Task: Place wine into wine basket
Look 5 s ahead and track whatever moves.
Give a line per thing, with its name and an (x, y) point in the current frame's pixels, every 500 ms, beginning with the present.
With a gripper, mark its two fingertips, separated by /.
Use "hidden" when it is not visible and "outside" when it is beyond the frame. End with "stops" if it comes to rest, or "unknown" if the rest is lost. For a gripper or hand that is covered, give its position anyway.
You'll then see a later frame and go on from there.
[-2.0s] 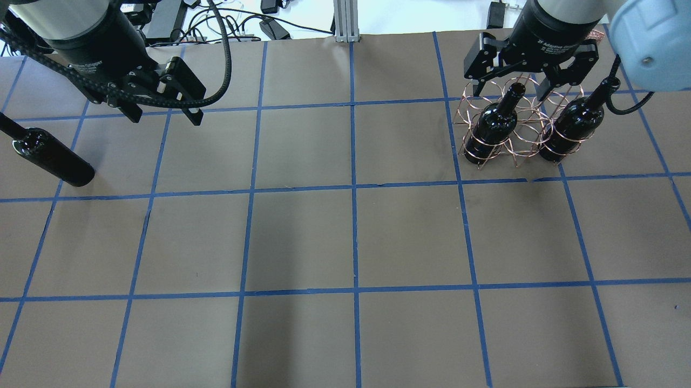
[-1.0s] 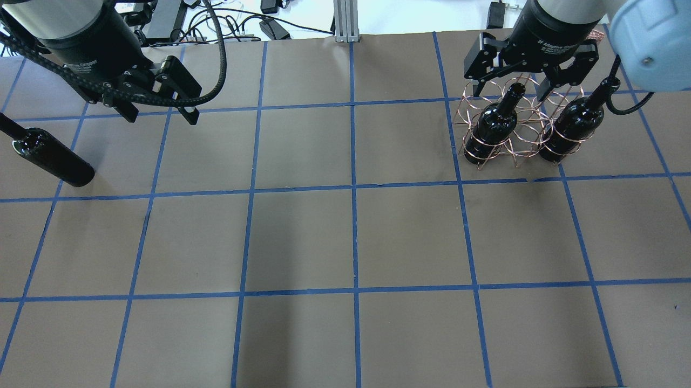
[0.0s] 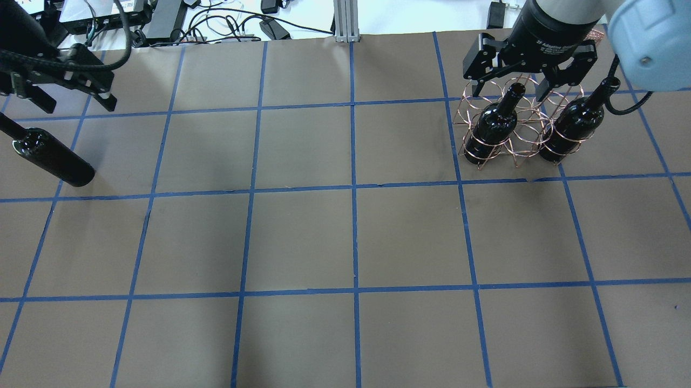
dark wine bottle: (50, 153) (50, 153) (50, 153) (50, 153) (50, 153) (50, 153) (50, 153) (50, 153) (48, 152) (57, 142) (106, 135)
robot's left gripper: (60, 109)/(117, 107) outside/(29, 107) outside outside outside/(17, 122) outside/(20, 130) outside/(18, 129) outside/(18, 127) outside/(13, 129) (3, 113)/(18, 115) (66, 93)/(82, 93)

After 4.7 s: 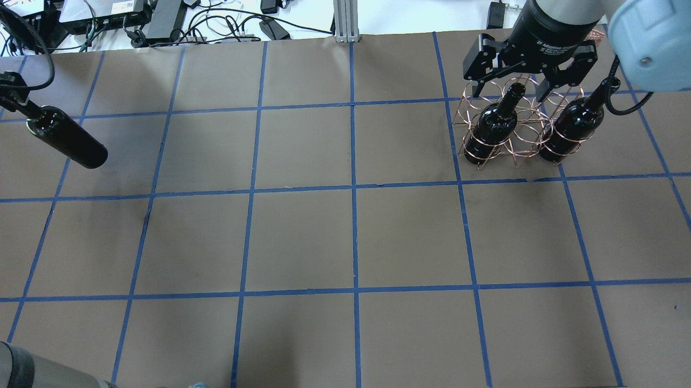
dark wine bottle: (65, 135) (144, 136) (214, 152) (243, 189) (248, 209) (248, 220) (248, 231) (248, 241) stops
robot's left gripper: (26, 100)/(43, 101) (107, 95)/(124, 94) (180, 125)/(197, 123) (218, 166)/(235, 164) (222, 192)/(239, 190) (221, 204)/(239, 202) (222, 207)/(239, 205) (212, 208)/(244, 205) (179, 178)/(235, 173) (115, 130)/(175, 125) (75, 130)/(136, 125)
robot's right gripper: (476, 92)/(536, 96) (477, 92)/(536, 96) (477, 92)/(536, 96) (477, 92)/(536, 96) (477, 92)/(536, 96) (477, 92)/(536, 96) (478, 92)/(537, 96) (478, 91)/(537, 95) (470, 86)/(530, 91) (396, 88)/(454, 98) (297, 122)/(355, 132)

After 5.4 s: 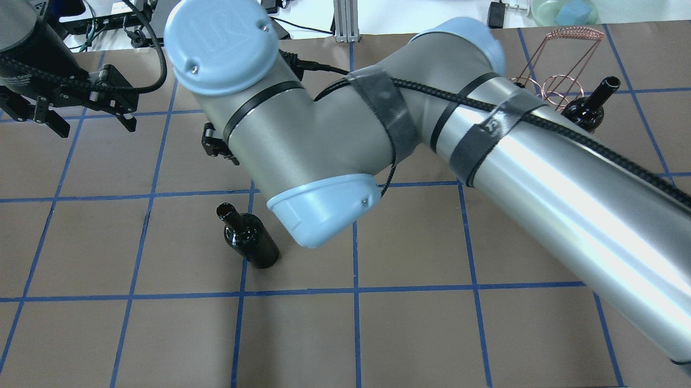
dark wine bottle: (249, 237) (249, 237) (249, 237) (249, 237) (249, 237) (249, 237) (248, 237) (245, 235) (257, 231) (339, 229) (427, 218)
robot's left gripper: (69, 133)/(131, 128) (65, 143)/(127, 137) (64, 145)/(126, 138) (64, 146)/(126, 140) (65, 147)/(127, 142) (65, 148)/(127, 143) (61, 149)/(123, 145) (60, 149)/(122, 145) (68, 149)/(129, 145) (88, 147)/(148, 142) (121, 142)/(181, 139)
robot's right gripper: (239, 163)/(295, 169) (209, 193)/(265, 193) (208, 206)/(264, 202) (209, 215)/(263, 210) (211, 218)/(263, 215) (217, 220)/(255, 219) (224, 224)/(243, 224) (223, 223)/(242, 222) (241, 215)/(261, 215) (328, 203)/(349, 200) (453, 188)/(472, 180)

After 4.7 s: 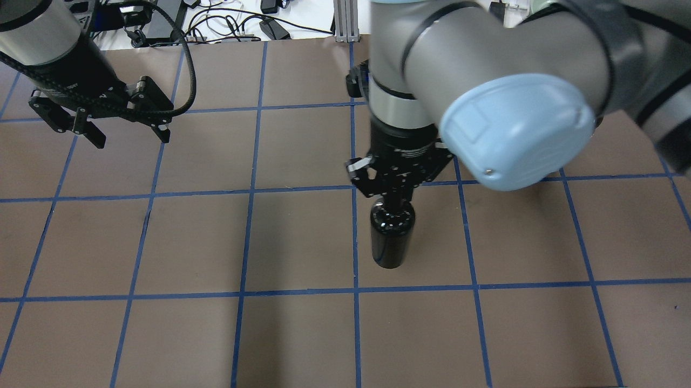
dark wine bottle: (392, 228) (459, 209) (522, 178) (564, 133) (559, 116) (554, 99) (549, 101) (544, 111) (539, 118) (534, 125) (534, 125)
robot's left gripper: (108, 144)/(168, 139) (128, 141)/(187, 138) (141, 141)/(198, 137) (132, 141)/(190, 138) stops
robot's right gripper: (390, 202)/(410, 197) (496, 173)/(513, 165) (565, 150)/(582, 141) (586, 91)/(603, 82) (585, 52)/(601, 44) (578, 54)/(594, 46) (572, 65)/(587, 58) (566, 75)/(581, 68) (565, 77)/(581, 70) (562, 76)/(591, 64) (565, 86)/(600, 72)

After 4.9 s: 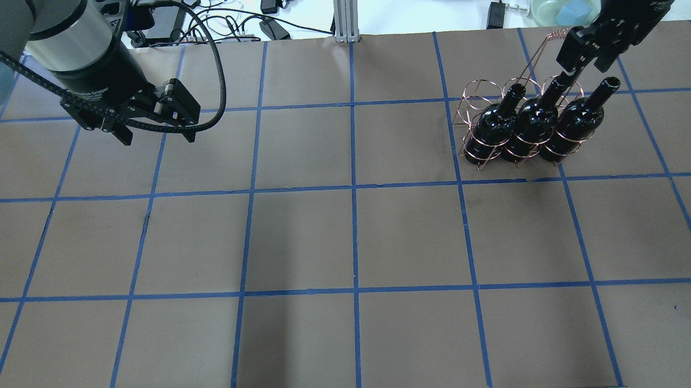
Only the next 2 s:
robot's right gripper: (566, 80)/(600, 66) (547, 115)/(594, 99) (532, 124)/(592, 111) (519, 104)/(580, 91) (518, 100)/(580, 92)

